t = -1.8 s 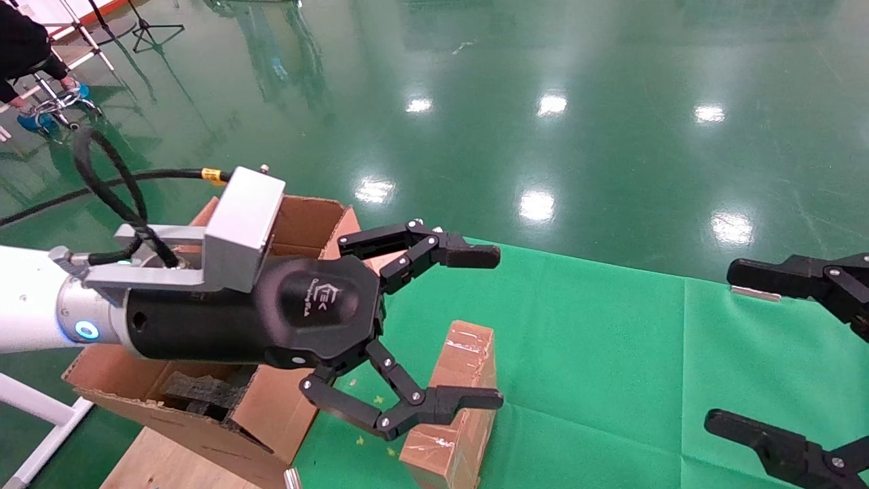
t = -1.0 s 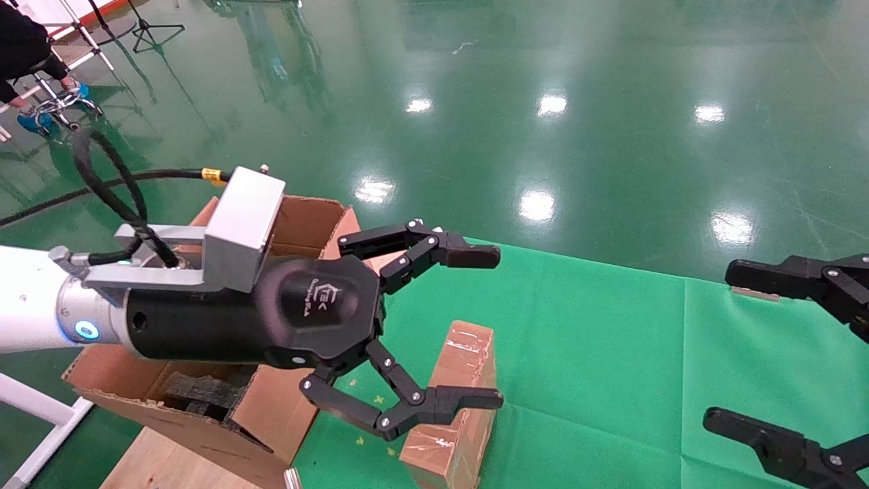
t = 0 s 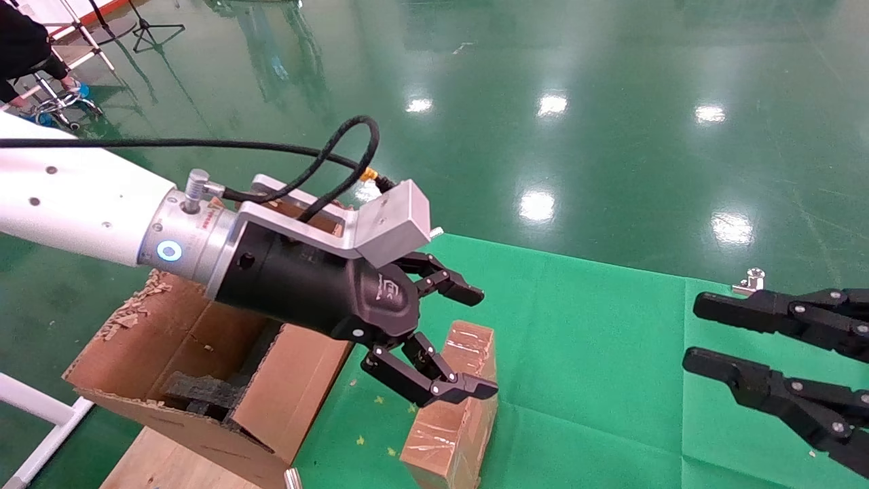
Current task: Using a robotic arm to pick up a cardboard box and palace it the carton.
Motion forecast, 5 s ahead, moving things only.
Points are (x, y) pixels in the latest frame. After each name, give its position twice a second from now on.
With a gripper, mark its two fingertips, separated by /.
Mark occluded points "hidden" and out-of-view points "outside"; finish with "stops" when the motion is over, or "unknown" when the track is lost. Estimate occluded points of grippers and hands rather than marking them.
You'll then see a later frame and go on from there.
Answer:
small taped cardboard box: (452, 410) (452, 410) (452, 410) (452, 410) (452, 410) (453, 411) (457, 412) (460, 413) (412, 376) (287, 280) (182, 223)
robot's left gripper: (488, 385)/(481, 307) (486, 372)/(465, 310) (492, 387)/(464, 330) (497, 394)/(454, 347) (499, 417)/(452, 369) (500, 427)/(453, 378) (499, 425)/(455, 381) (492, 420)/(463, 390) (473, 315)/(462, 308) (310, 143)/(305, 142) (186, 204)/(181, 203)
robot's right gripper: (843, 427)/(851, 359) (838, 398)/(841, 381) (839, 393)/(840, 385) (839, 393)/(840, 385) (839, 393)/(840, 385) (839, 395)/(841, 383) (841, 416)/(847, 366) (858, 459)/outside outside outside outside

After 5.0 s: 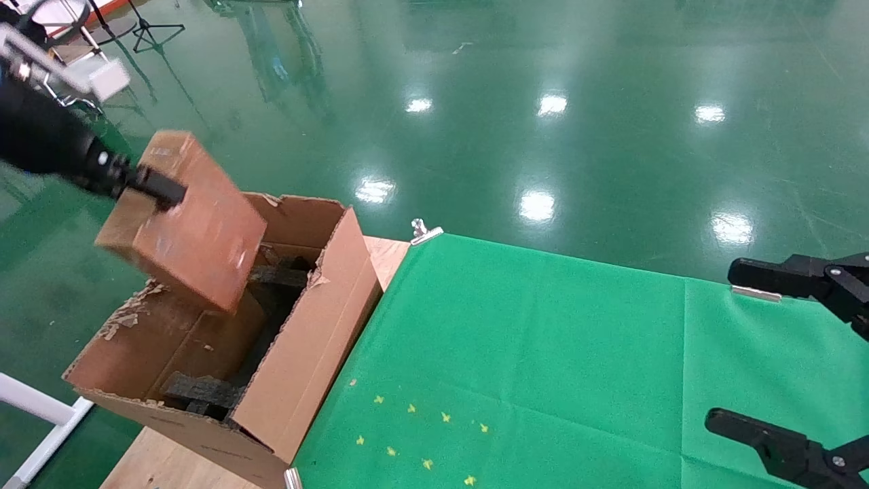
small taped cardboard box: (182, 223) (149, 273) (155, 272) (171, 293) (185, 312) (195, 322) (204, 332) (207, 337) (208, 337) (231, 348) (246, 356)
robot's left gripper: (186, 204)/(181, 203) (146, 248)/(141, 247) (147, 258)/(143, 257) (160, 278)/(155, 277) (175, 299)/(171, 298) (195, 315)/(192, 314) (210, 330)/(206, 329) (212, 336)/(207, 336) (210, 330)/(198, 328) (214, 312)/(185, 308) (234, 238)/(192, 238)

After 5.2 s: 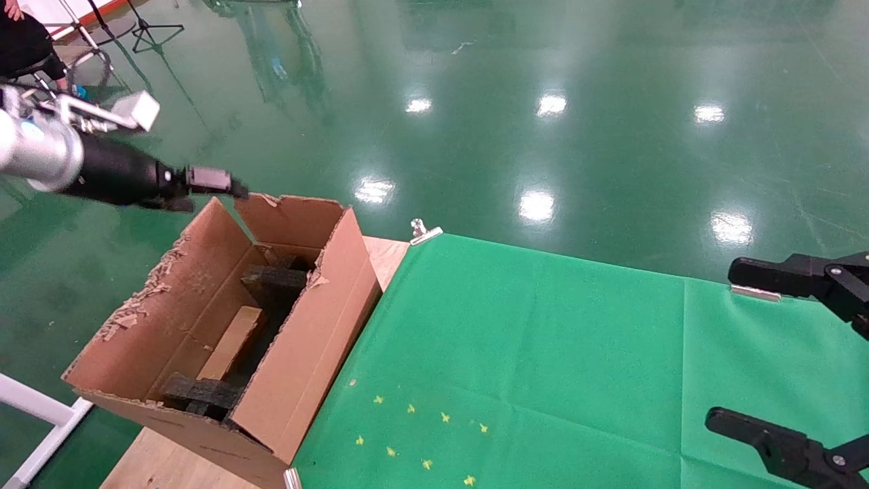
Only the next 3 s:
robot's left gripper: (256, 204)/(216, 212) (303, 167)/(275, 189) (374, 198)/(350, 204) (435, 236)/(418, 217) (472, 288)/(463, 230) (485, 373)/(486, 260) (485, 401)/(488, 272)

